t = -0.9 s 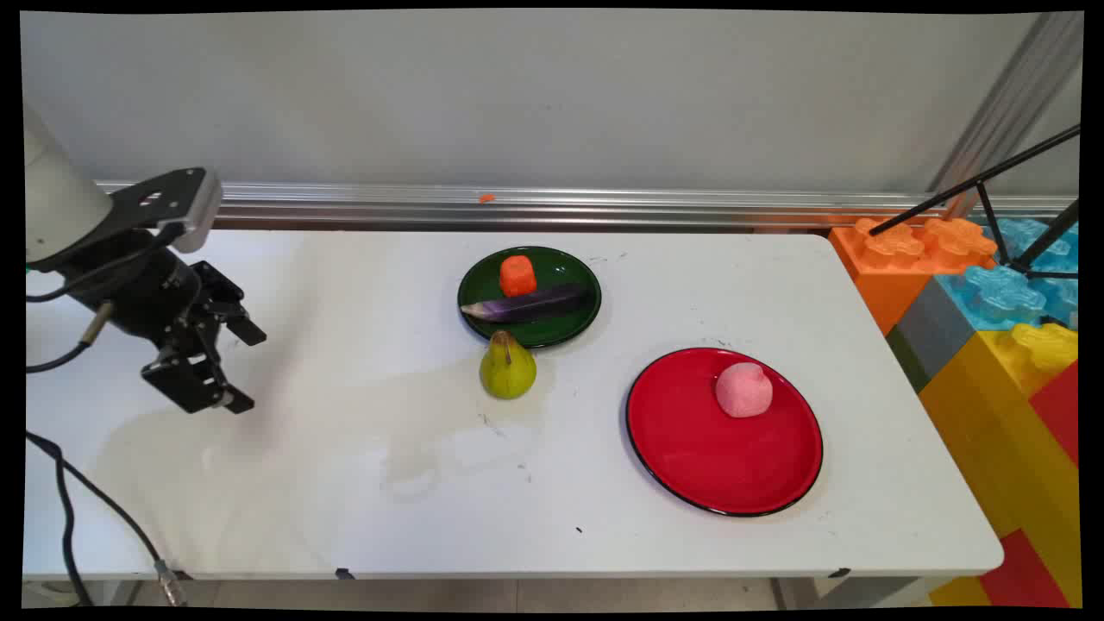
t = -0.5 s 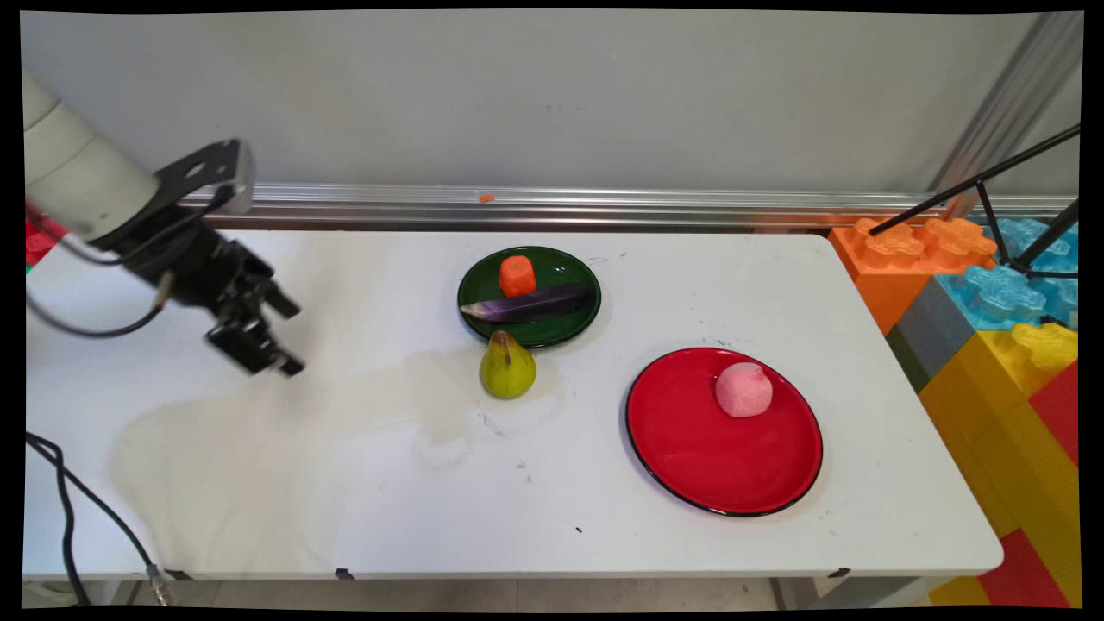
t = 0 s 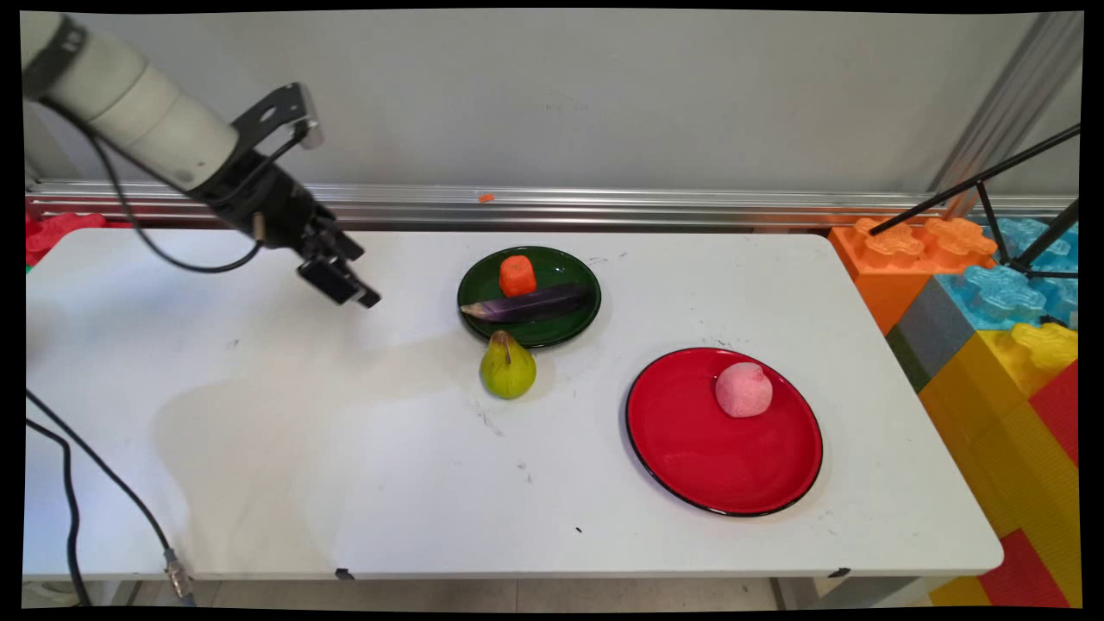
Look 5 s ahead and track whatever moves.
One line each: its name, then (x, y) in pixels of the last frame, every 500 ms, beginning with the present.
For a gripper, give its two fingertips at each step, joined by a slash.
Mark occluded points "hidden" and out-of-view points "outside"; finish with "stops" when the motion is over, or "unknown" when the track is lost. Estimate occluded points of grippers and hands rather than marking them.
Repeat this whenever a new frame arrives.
black robot gripper: (374, 300)/(359, 254) (420, 288)/(403, 246) (457, 289)/(441, 249) (480, 298)/(464, 258) (487, 308)/(471, 268) (490, 315)/(475, 275) (490, 320)/(476, 279) (490, 324)/(477, 282) (492, 318)/(484, 290) (497, 307)/(493, 294) (504, 300)/(500, 288)

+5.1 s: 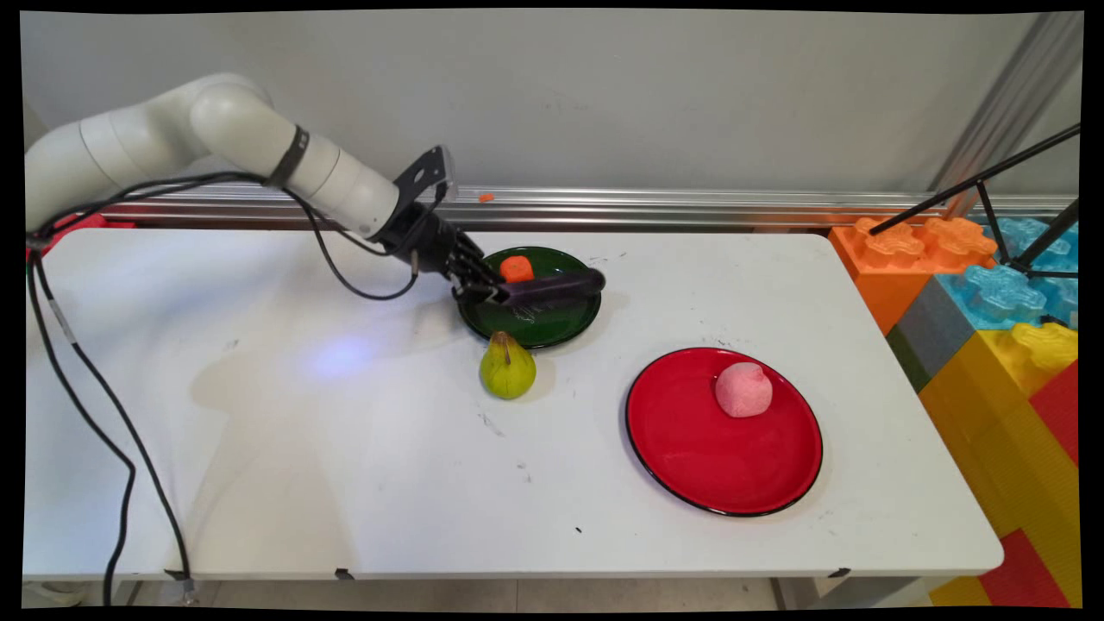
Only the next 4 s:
long purple eggplant: (543, 290) (560, 255) (573, 245) (575, 272) (565, 336) (542, 399) (516, 461) (503, 487) (494, 493)
black robot gripper: (505, 298)/(502, 286) (518, 263)/(514, 249) (523, 250)/(521, 236) (518, 273)/(517, 258) (504, 334)/(505, 317) (482, 393)/(485, 374) (458, 453)/(463, 432) (447, 477)/(454, 454) (442, 487)/(455, 448)

